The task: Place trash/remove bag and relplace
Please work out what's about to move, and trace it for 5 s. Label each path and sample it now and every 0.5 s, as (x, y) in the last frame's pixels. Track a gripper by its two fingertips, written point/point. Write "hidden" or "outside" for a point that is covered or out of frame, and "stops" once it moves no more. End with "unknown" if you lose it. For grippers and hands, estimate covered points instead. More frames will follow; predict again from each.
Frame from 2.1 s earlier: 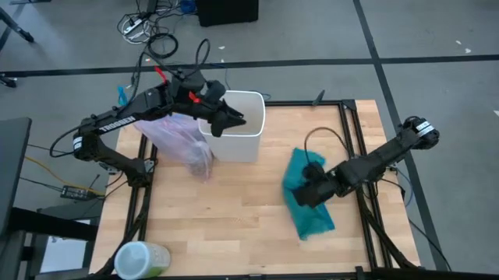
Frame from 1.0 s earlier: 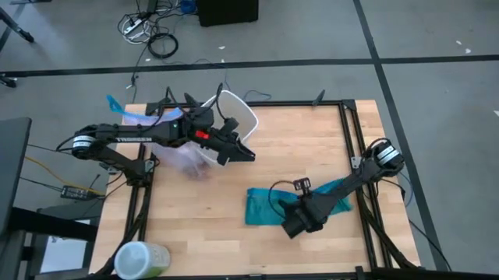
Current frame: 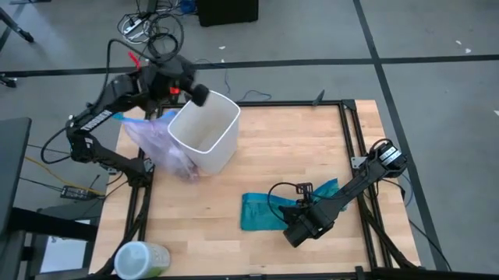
white plastic trash bin: (205, 131) (209, 128) (213, 125) (218, 124) (223, 124) (228, 124) (247, 126) (265, 127) (274, 130) (286, 132) (297, 131)
teal trash bag: (287, 208) (286, 209) (285, 209) (284, 210) (282, 210) (281, 211) (286, 214) (286, 216) (288, 218) (288, 220) (286, 222)
robot's left gripper: (195, 72)/(195, 72) (156, 92)/(156, 92) (156, 110)/(156, 110) (194, 99)/(195, 99) (162, 78)/(162, 78) (164, 90)/(164, 90) (197, 101)/(197, 101) (214, 109)/(214, 109) (218, 133)/(218, 133) (244, 137)/(245, 137) (238, 132)/(238, 132)
robot's right gripper: (300, 206)/(300, 206) (298, 206)/(298, 206) (298, 208)/(298, 208) (298, 208)/(298, 208) (295, 209)/(295, 209) (294, 208)/(294, 208) (301, 213)/(301, 213) (301, 215)/(301, 215) (304, 218)/(304, 218) (305, 219)/(305, 219) (297, 220)/(297, 220)

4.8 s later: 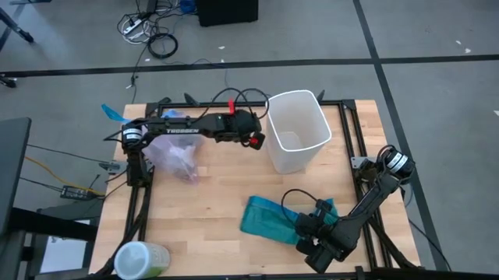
teal trash bag: (287, 220) (284, 224) (280, 229) (271, 233) (263, 230) stops
robot's left gripper: (247, 131)/(247, 131) (225, 153)/(225, 154) (229, 196)/(229, 196) (240, 207)/(240, 207) (254, 212)/(254, 212) (255, 215)/(255, 215) (254, 217)/(253, 219) (259, 205)/(258, 209) (253, 216)/(251, 219) (257, 223)/(256, 225) (259, 221)/(259, 221)
robot's right gripper: (303, 220)/(303, 220) (288, 227)/(288, 227) (292, 229)/(292, 229) (278, 228)/(278, 228) (269, 223)/(269, 223) stops

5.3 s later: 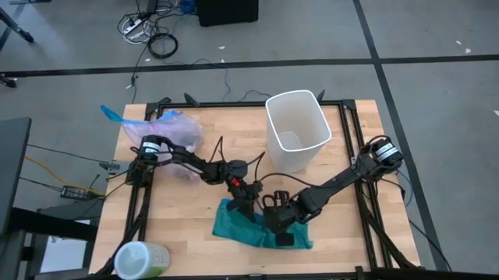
teal trash bag: (261, 226) (261, 229) (265, 228) (267, 226) (267, 223) (267, 222) (270, 217) (261, 212) (254, 209) (256, 210) (258, 211)
robot's left gripper: (254, 224)/(254, 224) (258, 218)/(258, 219) (259, 218)/(257, 219) (262, 214)/(261, 214) (264, 202)/(264, 202) (263, 200)/(263, 200) (263, 195)/(263, 196) (256, 195)/(256, 195) (250, 192)/(250, 192) (252, 194)/(252, 194) (254, 193)/(254, 193)
robot's right gripper: (276, 223)/(276, 223) (284, 229)/(284, 229) (286, 229)/(286, 229) (286, 228)/(286, 228) (296, 228)/(296, 228) (300, 240)/(300, 238) (305, 246)/(306, 240) (290, 216)/(293, 211) (282, 208)/(285, 203) (270, 213)/(271, 208) (261, 219)/(263, 213)

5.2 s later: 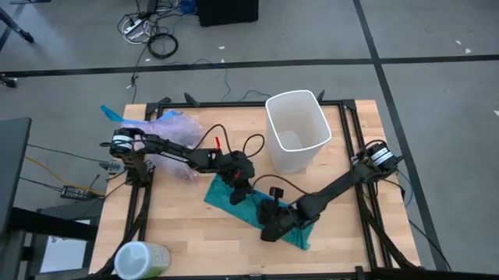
robot's left gripper: (254, 193)/(254, 193) (254, 194)/(254, 194) (254, 194)/(254, 194) (254, 194)/(254, 194) (254, 193)/(254, 193) (252, 194)/(252, 194) (253, 193)/(253, 193) (253, 194)/(253, 195) (256, 194)/(256, 194) (254, 189)/(254, 189) (253, 181)/(253, 181)
robot's right gripper: (256, 215)/(257, 209) (255, 209)/(256, 203) (255, 206)/(256, 201) (262, 206)/(262, 205) (251, 216)/(251, 214) (252, 210)/(252, 203) (259, 206)/(259, 199) (260, 204)/(261, 197) (263, 203)/(264, 198) (260, 204)/(260, 204) (272, 230)/(272, 230)

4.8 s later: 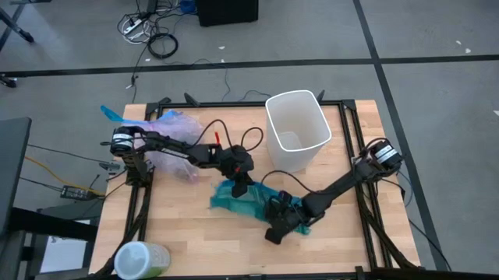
robot's left gripper: (253, 184)/(253, 184) (250, 177)/(250, 177) (247, 179)/(247, 179) (247, 180)/(247, 180) (249, 179)/(249, 179) (253, 178)/(253, 178) (253, 179)/(253, 179) (250, 173)/(250, 173) (249, 172)/(249, 172) (248, 180)/(248, 180) (250, 179)/(250, 179)
robot's right gripper: (265, 219)/(265, 219) (289, 243)/(289, 243) (270, 234)/(272, 230) (259, 215)/(261, 206) (263, 215)/(264, 205) (265, 216)/(265, 208) (265, 208)/(265, 208) (272, 222)/(272, 222) (278, 229)/(278, 228) (254, 225)/(255, 213) (259, 218)/(258, 206)

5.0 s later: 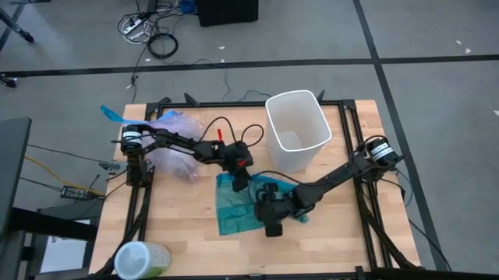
teal trash bag: (259, 203) (260, 203) (260, 203) (260, 205) (262, 213) (263, 217) (263, 220) (259, 217) (254, 208) (253, 199) (253, 205)
robot's left gripper: (250, 179)/(250, 179) (253, 178)/(253, 178) (253, 178)/(253, 178) (253, 177)/(253, 178) (253, 177)/(253, 177) (250, 178)/(250, 178) (248, 184)/(248, 184) (248, 178)/(248, 178) (248, 166)/(248, 166) (248, 162)/(248, 162) (253, 180)/(253, 180)
robot's right gripper: (259, 218)/(258, 206) (259, 215)/(259, 204) (260, 216)/(260, 206) (264, 220)/(264, 220) (293, 253)/(293, 253) (317, 275)/(317, 275) (281, 232)/(284, 226) (275, 190)/(278, 182) (287, 191)/(290, 185) (288, 184)/(292, 178) (282, 188)/(286, 181)

